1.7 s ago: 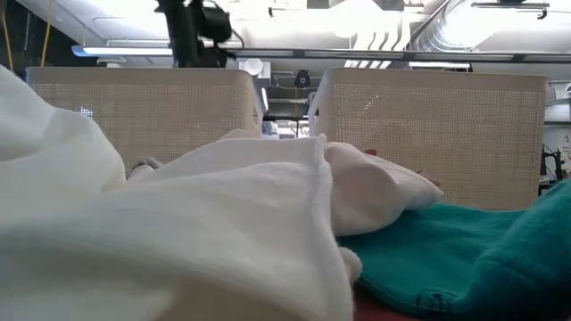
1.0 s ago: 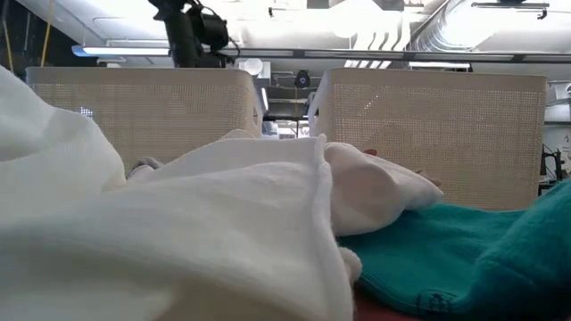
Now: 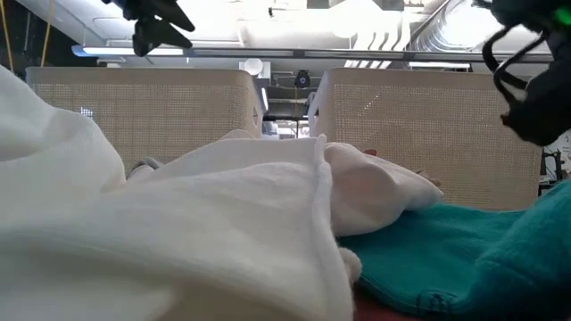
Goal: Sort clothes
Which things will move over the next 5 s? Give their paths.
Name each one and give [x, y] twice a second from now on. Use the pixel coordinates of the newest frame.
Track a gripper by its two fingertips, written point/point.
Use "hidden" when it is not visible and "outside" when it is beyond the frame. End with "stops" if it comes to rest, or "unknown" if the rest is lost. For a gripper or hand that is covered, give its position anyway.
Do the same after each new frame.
red sock: hidden hidden [407, 62] hidden hidden hidden [198, 0] hidden hidden hidden hidden
robot's left gripper: [190, 46]/[192, 33] [199, 25]/[199, 9] outside outside outside outside outside [158, 87]/[162, 87] [150, 94]/[162, 92] [155, 54]/[158, 46] [27, 26]/[20, 14]
robot's right gripper: outside [564, 177]/[566, 178] outside outside outside outside outside outside outside outside outside

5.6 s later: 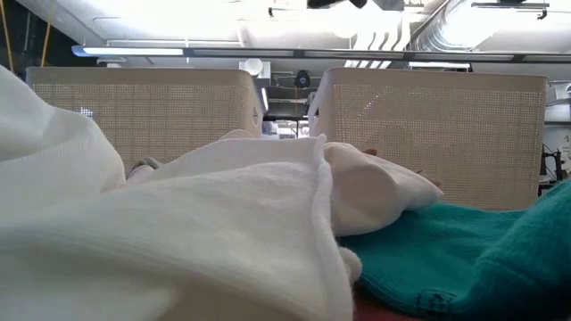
rust-colored cloth: hidden hidden [88, 76] [194, 30] [176, 64] hidden hidden hidden hidden hidden hidden
peach garment: [388, 177] [388, 177] [388, 177] [388, 177] [388, 177] [388, 177] [388, 177] [388, 177] [388, 177] [366, 162] [326, 112]
robot's left gripper: outside outside [106, 61]/[107, 60] [192, 7]/[193, 7] [166, 82]/[169, 83] [166, 117]/[175, 116] [196, 51]/[200, 38] [198, 27]/[201, 14] [201, 25]/[203, 10] [201, 24]/[203, 9] [205, 16]/[206, 1]
robot's right gripper: outside/[312, 7] outside/[344, 5] outside outside outside outside outside [366, 89]/[363, 94] [358, 169]/[358, 165] [356, 156]/[356, 156] [306, 46]/[306, 46]

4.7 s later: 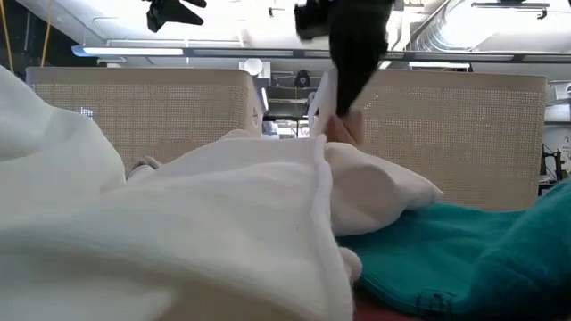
peach garment: [352, 152] [310, 86] [266, 63] [262, 47] [285, 39] [232, 0] [190, 75] hidden hidden hidden hidden
beige laundry basket: [428, 147] [428, 147] [428, 147] [428, 147] [428, 147] [428, 147] [428, 147] [428, 147] [428, 147] [430, 147] [441, 148]
robot's left gripper: [202, 23]/[204, 8] outside outside outside outside outside [192, 68]/[192, 68] [177, 99]/[185, 96] [195, 14]/outside outside outside
robot's right gripper: [341, 114]/[341, 114] outside outside outside outside outside outside outside [311, 72]/[312, 75] [297, 156]/[297, 147] [289, 147]/[290, 144]

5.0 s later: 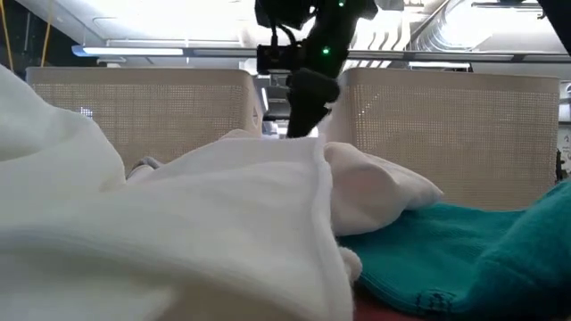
cream garment: hidden hidden hidden [289, 93] [278, 35] [273, 4] hidden hidden [202, 64] hidden hidden
robot's left gripper: outside outside outside outside outside outside outside outside [193, 54]/[193, 54] [174, 156]/[174, 156] [178, 120]/[183, 119]
robot's right gripper: [289, 147]/[290, 144] [297, 181]/[298, 176] [299, 172]/[299, 172] [293, 21]/[294, 21] outside outside outside outside outside outside outside

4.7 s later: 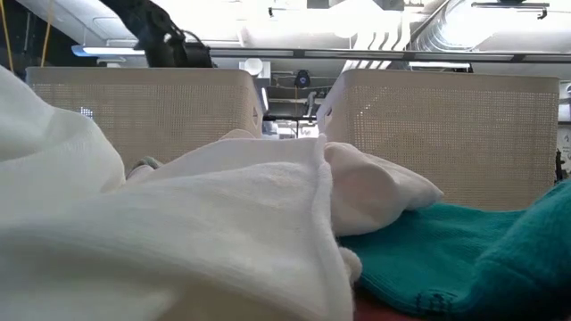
gray sock: hidden hidden hidden hidden hidden [293, 129] [259, 60] [232, 4] hidden [164, 52] hidden
robot's left gripper: [178, 146]/[178, 146] [176, 100]/[185, 95] [179, 29]/[182, 15] [190, 17]/[192, 2] [192, 15]/outside [193, 10]/outside outside outside outside [168, 74]/[169, 74] [164, 97]/[175, 94]
robot's right gripper: outside outside [342, 12]/[339, 31] [330, 154]/[322, 156] [332, 216]/[328, 215] [309, 103]/[309, 103] outside outside outside outside outside/[311, 2]

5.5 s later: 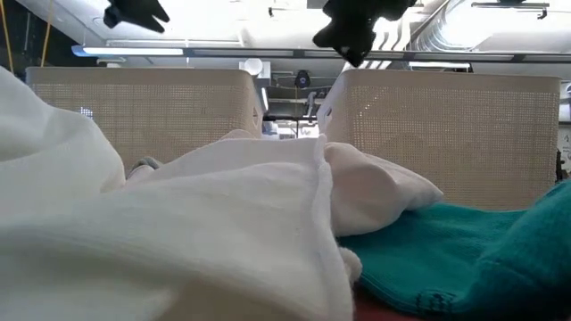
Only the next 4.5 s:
dark red cloth: hidden hidden hidden [345, 38] [397, 68] hidden hidden hidden hidden hidden
maroon garment with white tag: hidden hidden hidden hidden hidden hidden hidden hidden [300, 78] [406, 48]
robot's left gripper: [164, 32]/[168, 24] [172, 39]/[176, 30] [180, 38]/[184, 29] [193, 19]/[196, 8] [197, 14]/[199, 2] [198, 9]/outside [198, 8]/outside [199, 8]/outside [202, 2]/outside [203, 2]/outside
robot's right gripper: [323, 22]/[315, 47] [309, 192]/[299, 193] [340, 185]/[339, 185] outside [411, 85]/[416, 85] [329, 32]/[332, 44] [257, 165]/[261, 164] [280, 196]/[281, 197] outside outside

